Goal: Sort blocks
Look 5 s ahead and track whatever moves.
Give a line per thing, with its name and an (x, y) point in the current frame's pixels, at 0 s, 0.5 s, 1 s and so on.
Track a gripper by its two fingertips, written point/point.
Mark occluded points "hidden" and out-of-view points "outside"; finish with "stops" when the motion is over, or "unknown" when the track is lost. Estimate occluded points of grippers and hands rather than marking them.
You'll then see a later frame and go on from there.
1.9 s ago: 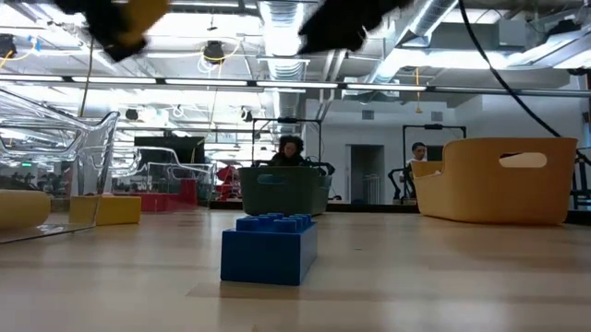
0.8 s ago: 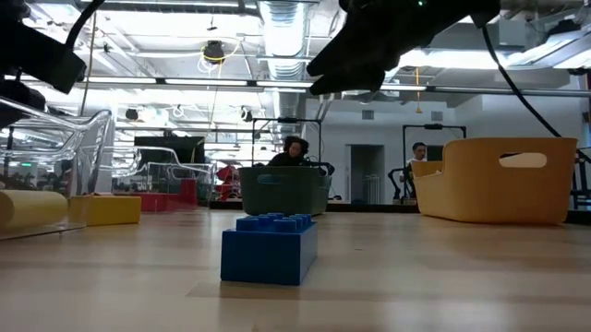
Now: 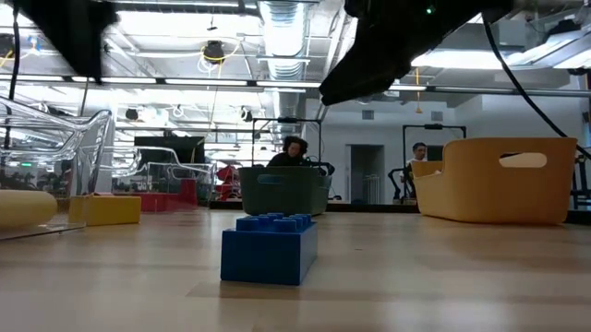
robot's left gripper: (91, 85)/(69, 77) (179, 84)/(168, 86) (188, 76)/(180, 75) (187, 92)/(190, 93) (200, 40)/(202, 39) (336, 29)/(339, 14) (319, 110)/(319, 104) (221, 122)/(228, 110) (147, 171)/(158, 164) (130, 172)/(142, 170) (131, 173)/(142, 173)
robot's right gripper: (321, 90)/(324, 101) (333, 111)/(336, 117) (349, 140)/(351, 137) (336, 124)/(341, 124) (313, 99)/(314, 102) (336, 66)/(338, 72) (358, 94)/(360, 100) (349, 115)/(354, 118) (341, 125)/(347, 123) (332, 117)/(337, 118) (332, 115)/(336, 117)

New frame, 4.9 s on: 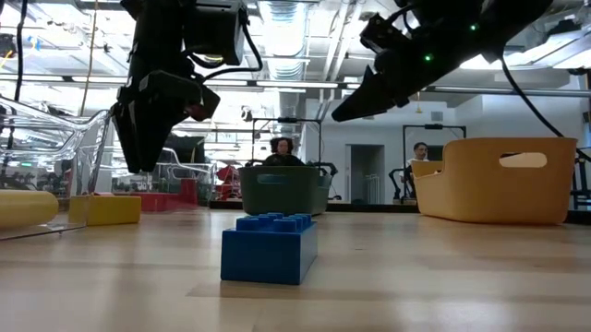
blue toy brick: (270, 248) (270, 248) (270, 248) (270, 248) (270, 248) (270, 248) (270, 248) (270, 248) (265, 248) (255, 245) (254, 221)
yellow rectangular block: (105, 210) (105, 210) (100, 210) (96, 210) (120, 151) (70, 43) hidden hidden hidden hidden hidden
robot's left gripper: (131, 172)/(142, 171) (122, 189)/(129, 191) (113, 205)/(116, 207) (117, 205)/(116, 206) (196, 152)/(195, 150) (105, 46)/(95, 28) outside (8, 87)/outside (52, 61)/(3, 42) (46, 62)/outside (38, 62)/outside
robot's right gripper: (332, 116)/(336, 118) (333, 115)/(337, 117) (333, 116)/(337, 117) (332, 116)/(337, 117) (334, 119)/(338, 120) (344, 141)/(350, 141) (348, 103)/(335, 105) (358, 139)/(293, 135) (336, 149)/(253, 140) (330, 241)/(252, 221) (289, 224)/(273, 222)

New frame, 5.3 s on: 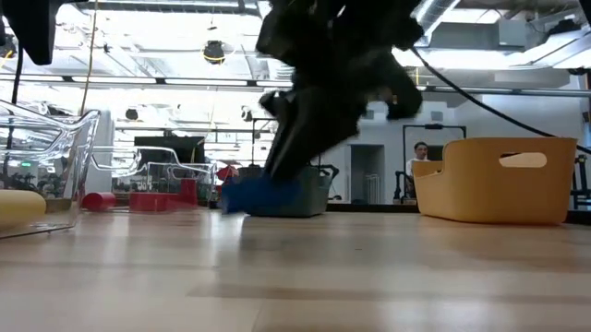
blue toy brick: (260, 195) (352, 216) (360, 217) (360, 217) (359, 217) (358, 218) (358, 218) (361, 218) (361, 218) (361, 218) (354, 207)
robot's left gripper: (38, 63)/outside (34, 62)/outside (30, 55)/outside (102, 48)/(66, 45) (110, 46)/(70, 46) (92, 45)/(50, 41) (85, 45)/(42, 39) (82, 46)/(38, 39) (72, 48)/(23, 39) (70, 48)/(21, 39) (66, 51)/(16, 41)
robot's right gripper: (277, 177)/(270, 176) (297, 114)/(296, 114) (355, 181)/(350, 182) (352, 176)/(370, 181) (340, 199)/(369, 195) (346, 215)/(371, 206) (370, 235)/(384, 224) (359, 185)/(370, 181) (349, 183)/(367, 177) (340, 186)/(368, 180) (344, 227)/(374, 220)

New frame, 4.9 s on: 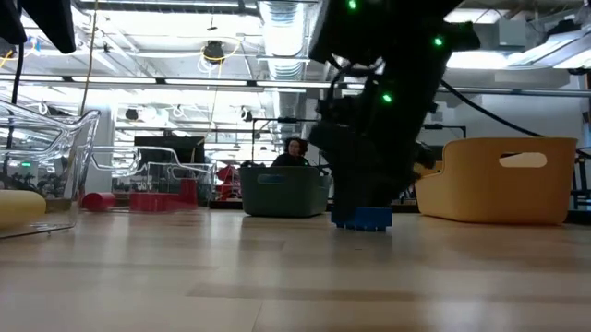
blue toy brick: (361, 218) (325, 166) (288, 114) (292, 125) hidden hidden hidden hidden hidden hidden hidden
robot's left gripper: (66, 51)/(16, 41) (70, 50)/(20, 42) (117, 8)/(82, 7) outside outside (150, 2)/outside (189, 61)/(184, 49) (167, 97)/(164, 90) (147, 95)/(146, 92) (134, 102)/(131, 98) (71, 57)/(55, 50)
robot's right gripper: (337, 220)/(368, 214) (353, 227)/(363, 224) (286, 125)/(293, 127) (288, 144)/(296, 146) (289, 166)/(301, 170) (336, 65)/(342, 75) (407, 52)/(409, 65) (441, 84)/(440, 95) (458, 75)/(454, 82) (463, 82)/(459, 88) (487, 48)/(478, 57)

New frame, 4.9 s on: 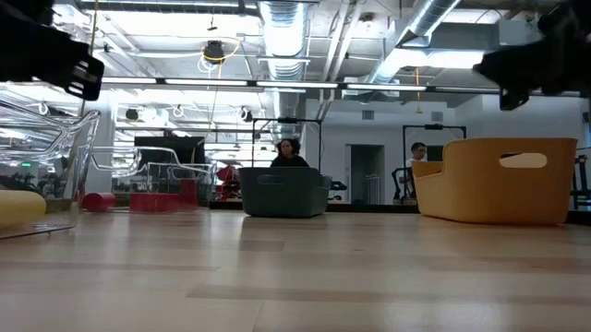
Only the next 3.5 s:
robot's right gripper: (481, 63)/(473, 71) (501, 29)/(489, 42) (502, 33)/(489, 46) (501, 47)/(489, 58) (502, 61)/(490, 71) stops

